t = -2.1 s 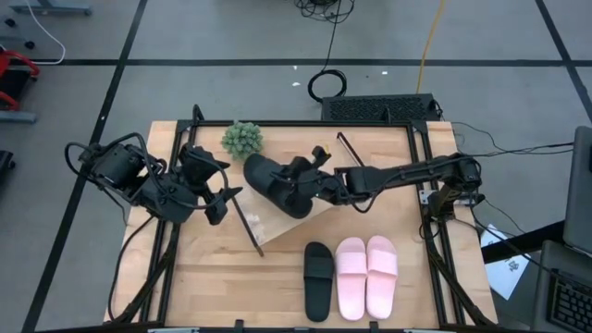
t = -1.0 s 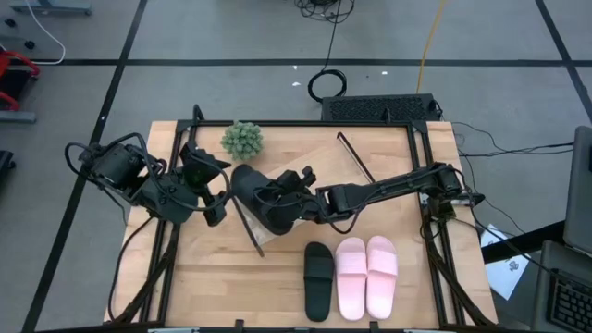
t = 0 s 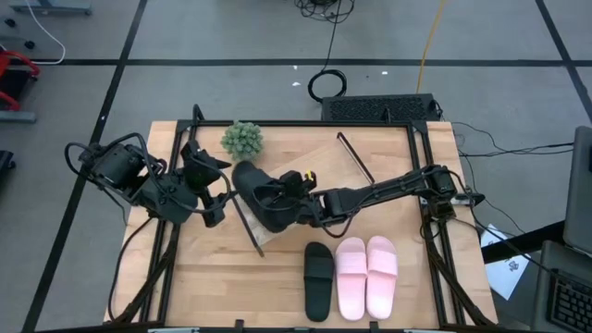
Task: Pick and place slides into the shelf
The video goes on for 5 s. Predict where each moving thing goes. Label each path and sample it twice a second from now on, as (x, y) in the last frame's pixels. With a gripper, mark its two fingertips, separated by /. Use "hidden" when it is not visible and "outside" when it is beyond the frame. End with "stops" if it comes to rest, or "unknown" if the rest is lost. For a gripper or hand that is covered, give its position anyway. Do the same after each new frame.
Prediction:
black slide sandal: (260, 197) (259, 201) (259, 204) (260, 204) (260, 204) (257, 207) (255, 209) (254, 211) (255, 209) stops
robot's right gripper: (271, 179)/(271, 179) (269, 183)/(269, 183) (268, 188)/(268, 188) (270, 186)/(270, 186) (269, 188)/(269, 188) (266, 192)/(267, 192) (261, 194)/(262, 193) (258, 195)/(264, 190) (261, 192)/(264, 190) (263, 188)/(266, 187) (259, 191)/(262, 189)

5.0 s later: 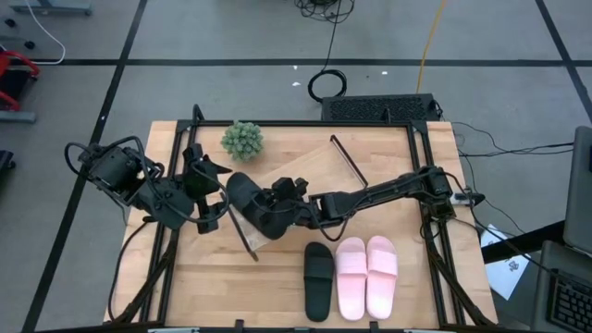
robot's left gripper: (232, 171)/(239, 198) (232, 171)/(239, 198) (232, 171)/(239, 198) (232, 171)/(239, 198) (232, 171)/(238, 198) (232, 171)/(238, 198) (232, 171)/(238, 198) (232, 171)/(239, 198) (249, 206)/(253, 231) (313, 258)/(319, 283) (319, 303)/(329, 325)
robot's right gripper: (259, 191)/(262, 189) (258, 195)/(261, 193) (256, 199)/(260, 195) (255, 199)/(261, 195) (256, 202)/(262, 198) (257, 204)/(262, 200) (258, 203)/(264, 198) (261, 215)/(267, 209) (305, 198)/(309, 188) (348, 207)/(350, 196) (364, 212)/(365, 202)

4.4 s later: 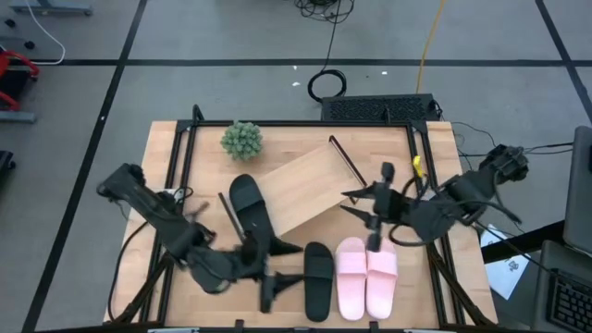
robot's left gripper: (304, 250)/(309, 275) (321, 297)/(330, 321) (314, 326)/outside (305, 327)/outside (314, 298)/(329, 310) (323, 305)/(337, 318) (307, 320)/(319, 328) (314, 312)/(321, 313) (333, 290)/(341, 291) (334, 291)/(340, 292) (319, 299)/(325, 304)
robot's right gripper: (341, 205)/(344, 195) (364, 211)/(365, 201) (365, 221)/(366, 212) (363, 248)/(361, 240) (360, 254)/(358, 245) (362, 258)/(359, 249) (363, 262)/(360, 253) (362, 260)/(359, 251) (366, 265)/(362, 257) (370, 264)/(365, 255) (370, 290)/(364, 281)

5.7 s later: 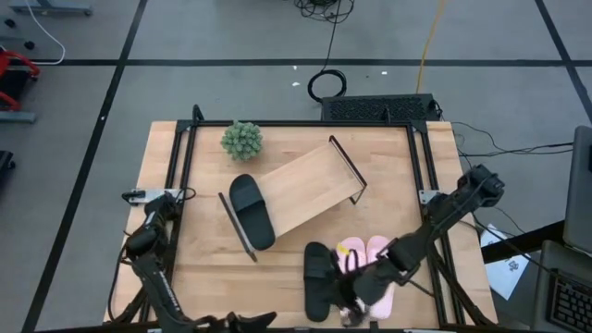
robot's left gripper: (277, 315)/outside (248, 327)/outside outside outside outside stops
robot's right gripper: (316, 304)/(312, 294) (318, 310)/(316, 305) (326, 277)/(325, 272) (328, 276)/(327, 271) (333, 270)/(331, 266) (332, 269)/(329, 259) (327, 272)/(324, 262) (323, 275)/(321, 265) (322, 272)/(320, 263) (321, 267)/(320, 257) (324, 264)/(323, 254)

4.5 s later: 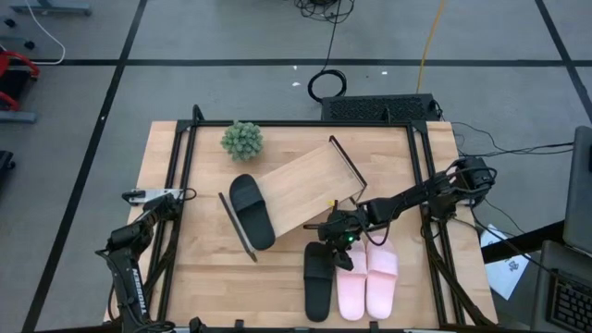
black slide sandal: (318, 281) (318, 281) (318, 281) (318, 282) (317, 283) (317, 285) (316, 287) (320, 280) (338, 248) (339, 219) (312, 205)
robot's left gripper: (244, 331)/outside (244, 331)/outside (245, 331)/outside (245, 330)/outside (245, 330)/outside (245, 330)/outside (245, 330)/outside (245, 330)/outside (246, 329)/outside (256, 318)/outside (251, 317)/outside
robot's right gripper: (321, 267)/(320, 257) (324, 264)/(323, 254) (326, 266)/(324, 257) (325, 267)/(323, 257) (324, 272)/(321, 264) (321, 278)/(318, 271) (321, 277)/(320, 274) (320, 272)/(320, 271) (350, 230)/(350, 230) (349, 209)/(349, 209) (317, 194)/(317, 194)

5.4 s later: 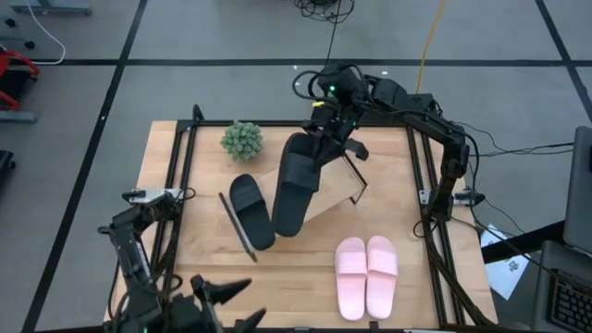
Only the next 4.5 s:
black slide sandal: (296, 183) (304, 208) (313, 232) (314, 241) (308, 234) (307, 236) (306, 236) (297, 238) (289, 240) (275, 227)
robot's left gripper: (253, 281)/(266, 310) (261, 245)/(281, 271) (272, 223)/(293, 242) (274, 238)/(292, 258) (291, 252)/(305, 272) (298, 253)/(312, 269) (309, 258)/(311, 261) (299, 256)/(301, 259) (286, 257)/(288, 260) (278, 246)/(280, 248)
robot's right gripper: (312, 170)/(312, 170) (336, 173)/(336, 173) (334, 220)/(334, 220) (332, 230)/(332, 230) (327, 223)/(327, 223) (328, 226)/(328, 226) (328, 227)/(328, 227) (329, 228)/(322, 224) (335, 245)/(323, 237) (349, 213)/(334, 202)

